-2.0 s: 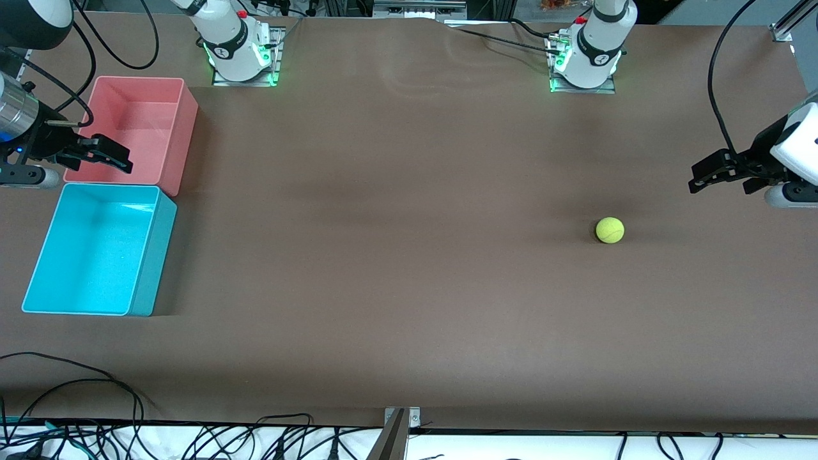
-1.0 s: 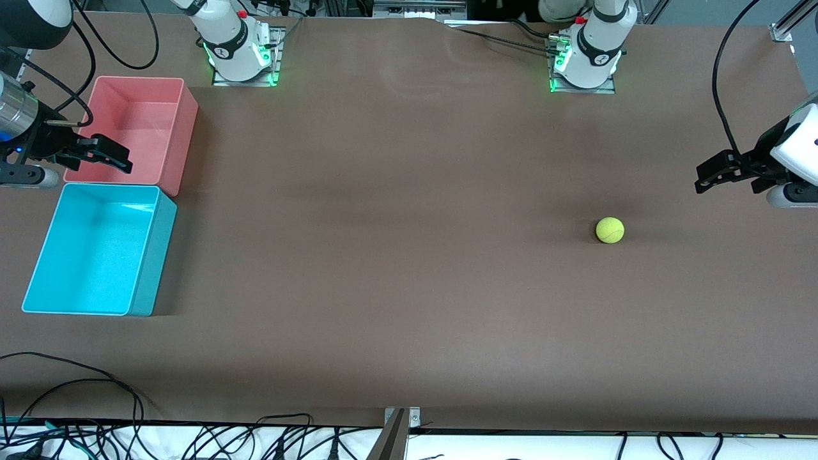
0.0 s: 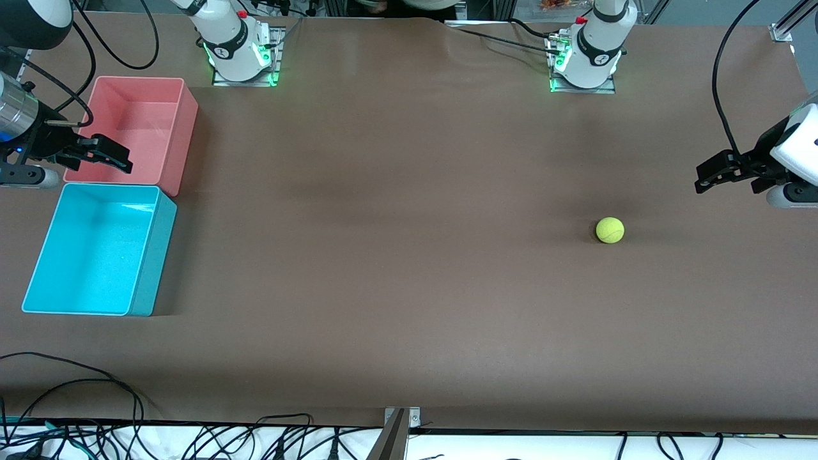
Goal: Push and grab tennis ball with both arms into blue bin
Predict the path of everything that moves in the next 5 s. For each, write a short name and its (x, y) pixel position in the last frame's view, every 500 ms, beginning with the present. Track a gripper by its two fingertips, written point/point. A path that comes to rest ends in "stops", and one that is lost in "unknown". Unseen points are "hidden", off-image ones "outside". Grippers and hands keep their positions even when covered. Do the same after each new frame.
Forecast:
robot's left gripper: (699, 188)/(751, 188) (699, 188)/(751, 188) (699, 188)/(751, 188) (699, 188)/(751, 188) (696, 181)/(747, 181) (695, 180)/(746, 180) (695, 180)/(746, 180) (695, 180)/(746, 180) (695, 180)/(746, 180) (694, 180)/(745, 180) (697, 187)/(729, 185)

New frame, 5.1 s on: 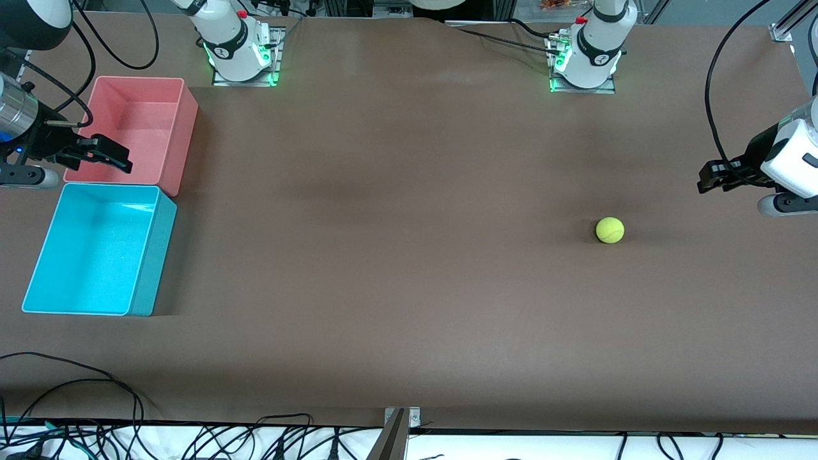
yellow tennis ball: (610, 230) (610, 230) (610, 230) (610, 230) (610, 230) (610, 230) (610, 230) (610, 230) (583, 234) (516, 248) (461, 263)
robot's left gripper: (699, 188)/(724, 185) (710, 193)/(710, 192) (706, 207)/(707, 207) (683, 233)/(683, 232) (649, 227)/(649, 227) (639, 226)/(639, 226) (653, 226)/(653, 225) (672, 223)/(672, 223) (601, 224)/(601, 224) (610, 227)/(610, 226) (652, 239)/(652, 239)
robot's right gripper: (80, 166)/(127, 169) (80, 166)/(127, 169) (80, 166)/(127, 169) (80, 166)/(127, 169) (80, 165)/(128, 168) (80, 165)/(128, 168) (80, 165)/(128, 168) (80, 165)/(128, 167) (80, 165)/(128, 167) (82, 165)/(130, 167) (102, 168)/(148, 169)

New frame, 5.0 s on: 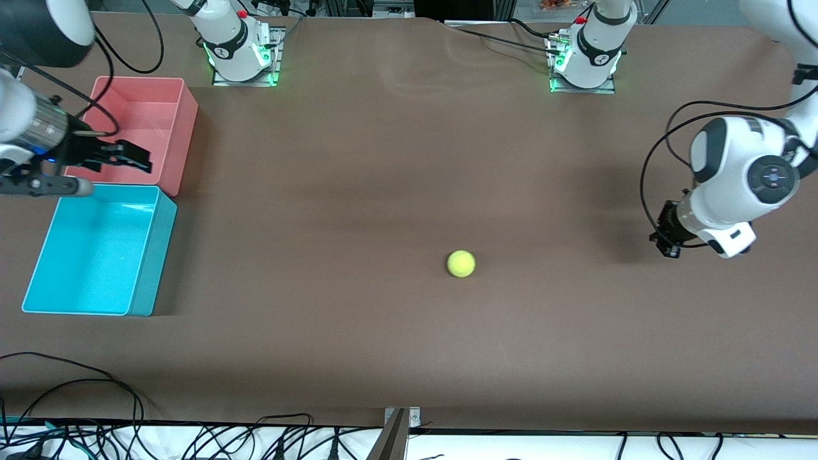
yellow tennis ball: (461, 263) (417, 276) (385, 286) (369, 290) (367, 291) (365, 292) (366, 291) (368, 289) (362, 295) (341, 282) (286, 253)
robot's left gripper: (652, 239)/(652, 239) (692, 238)/(692, 238) (723, 219)/(724, 218) (730, 190)/(731, 190) (720, 190)/(744, 187) (718, 191)/(768, 184) (724, 198)/(776, 191) stops
robot's right gripper: (102, 168)/(148, 169) (188, 195)/(231, 188) (234, 240)/(273, 232) (287, 287)/(323, 277) (320, 297)/(353, 286) (335, 304)/(368, 293) (347, 300)/(378, 288) (355, 296)/(382, 285) (352, 301)/(374, 293) (328, 285)/(351, 277) (269, 252)/(296, 245)

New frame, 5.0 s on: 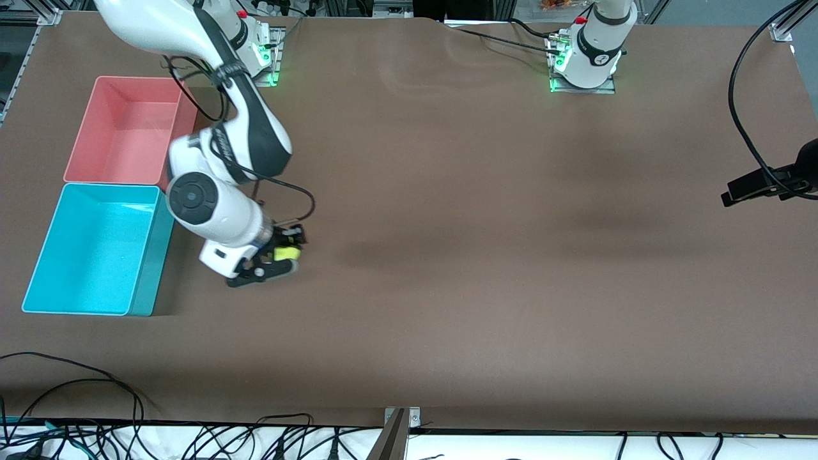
yellow tennis ball: (286, 253) (204, 237) (121, 225) (110, 217) (123, 215) (131, 217) stops
robot's left gripper: (726, 200)/(777, 194) (717, 182)/(768, 175) (697, 171)/(748, 165) (698, 171)/(748, 166) (700, 171)/(750, 166) (700, 168)/(752, 168) (694, 166)/(748, 170) (695, 167)/(750, 170) stops
robot's right gripper: (269, 252)/(296, 245) (178, 238)/(208, 232) (106, 226)/(138, 221) (98, 217)/(126, 213) (113, 215)/(137, 213) (122, 217)/(147, 215) (104, 221)/(137, 217) (52, 211)/(89, 207) (52, 192)/(99, 187) (67, 187)/(115, 180) (54, 172)/(101, 168)

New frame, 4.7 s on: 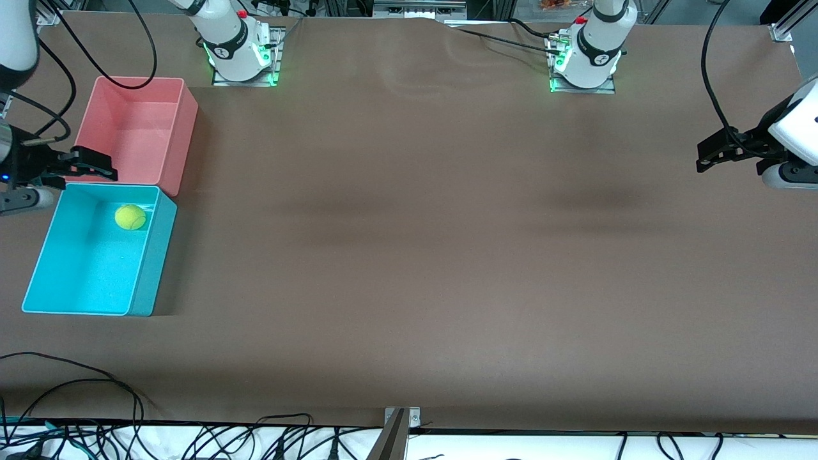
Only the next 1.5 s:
robot's right gripper: (66, 184)/(114, 176) (67, 156)/(113, 153) (83, 135)/(130, 136) (80, 149)/(127, 150)

